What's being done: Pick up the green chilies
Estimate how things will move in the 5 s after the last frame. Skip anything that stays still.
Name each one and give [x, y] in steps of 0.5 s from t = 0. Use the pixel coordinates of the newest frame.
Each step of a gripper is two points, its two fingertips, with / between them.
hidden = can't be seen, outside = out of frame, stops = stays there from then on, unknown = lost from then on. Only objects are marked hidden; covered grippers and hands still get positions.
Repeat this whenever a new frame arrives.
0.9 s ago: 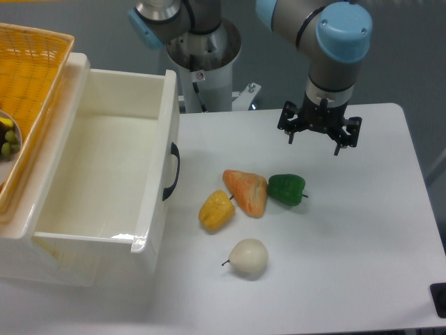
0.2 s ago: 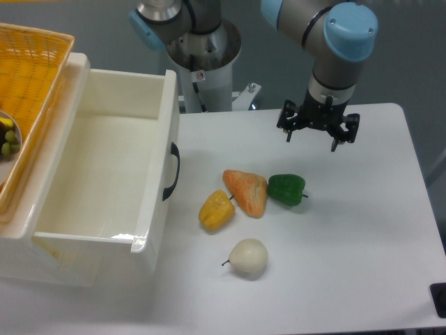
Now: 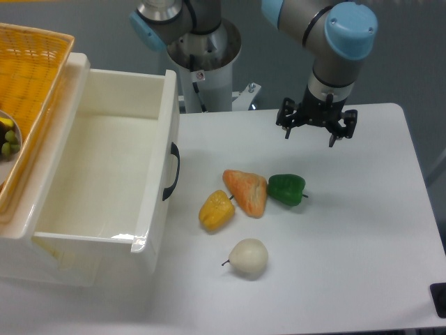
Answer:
gripper: [325, 143]/[286, 136] [322, 139]/[283, 139] [310, 138]/[275, 142] [317, 145]/[287, 158] [311, 161]/[286, 181] [306, 165]/[281, 185] [305, 177]/[279, 197] [303, 174]/[279, 195] [304, 173]/[281, 195] [301, 171]/[280, 195] [303, 179]/[281, 203]

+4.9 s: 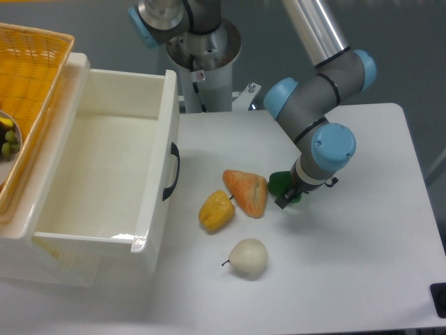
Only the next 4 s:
gripper: [303, 178]/[281, 202] [298, 180]/[276, 203] [297, 178]/[275, 202] [306, 176]/[282, 200] [306, 177]/[283, 202] [300, 177]/[278, 202] [297, 175]/[275, 199] [294, 179]/[280, 195] [297, 184]/[294, 188]

